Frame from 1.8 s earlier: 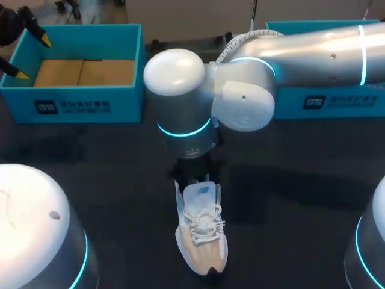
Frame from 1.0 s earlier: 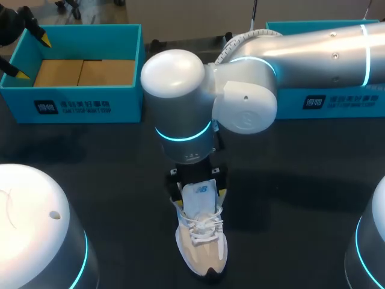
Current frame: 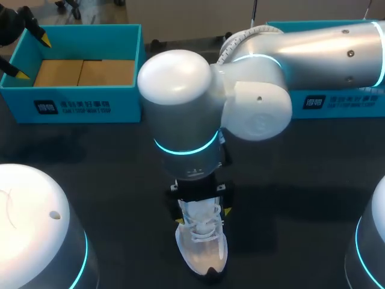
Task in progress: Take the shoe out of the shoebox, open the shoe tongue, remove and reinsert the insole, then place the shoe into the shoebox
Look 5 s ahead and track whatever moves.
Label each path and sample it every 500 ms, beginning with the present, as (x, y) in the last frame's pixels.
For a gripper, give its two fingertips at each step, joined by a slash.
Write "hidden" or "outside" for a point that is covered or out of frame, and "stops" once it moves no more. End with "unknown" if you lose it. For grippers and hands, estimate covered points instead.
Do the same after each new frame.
robot's right gripper: (185, 222)/(222, 214) (196, 208)/(210, 204) (196, 205)/(207, 203) (194, 209)/(206, 206) (190, 191)/(202, 188) (180, 178)/(198, 163) (182, 179)/(196, 149) (186, 178)/(185, 149) (189, 178)/(186, 149) (192, 175)/(189, 152) (194, 180)/(192, 157)

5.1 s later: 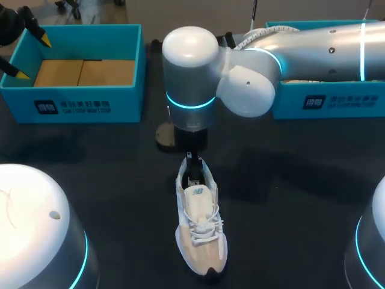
white and beige sneaker: (201, 217) (200, 216) (203, 204) (225, 171) (234, 159) (245, 139) (274, 104) (281, 92) (299, 71) (321, 44) (343, 18)
robot's left gripper: (47, 49)/(29, 77) (47, 49)/(29, 77) (47, 49)/(29, 77) (47, 49)/(29, 77) (39, 40)/(27, 68) (33, 38)/(33, 61) (27, 41)/(41, 55) (13, 45)/(39, 51) (11, 51)/(42, 51) stops
robot's right gripper: (195, 180)/(193, 157) (193, 170)/(192, 164) (201, 157)/(201, 153) (224, 114)/(224, 110) (229, 109)/(229, 105) (237, 97)/(237, 94) (270, 60)/(270, 57) (272, 58)/(272, 55) (311, 15)/(311, 12) (311, 9)/(311, 5) outside

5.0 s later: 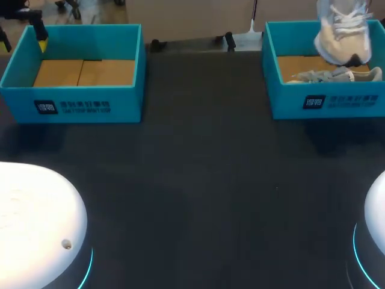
white and beige sneaker: (343, 18) (355, 7) (357, 4) (349, 6) (341, 8) (334, 13) (334, 19) (335, 26) (334, 28) (332, 34) (331, 33)
robot's right gripper: outside outside outside outside outside outside (383, 4)/outside (383, 15)/outside (380, 19)/(384, 18) (379, 30)/(383, 29) (378, 29)/(382, 28)

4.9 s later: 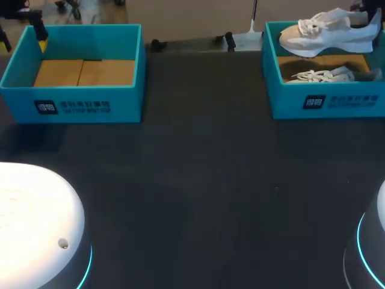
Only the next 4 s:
white and beige sneaker: (331, 33) (330, 36) (328, 40) (328, 44) (327, 48) (324, 53) (323, 54) stops
robot's right gripper: (379, 29)/(383, 28) (375, 33)/(379, 32) (374, 36)/(378, 35) (374, 43)/(378, 43) (370, 47)/(374, 46) (366, 51)/(370, 50) (365, 51)/(369, 51) (365, 56)/(368, 56) (365, 59)/(370, 58)

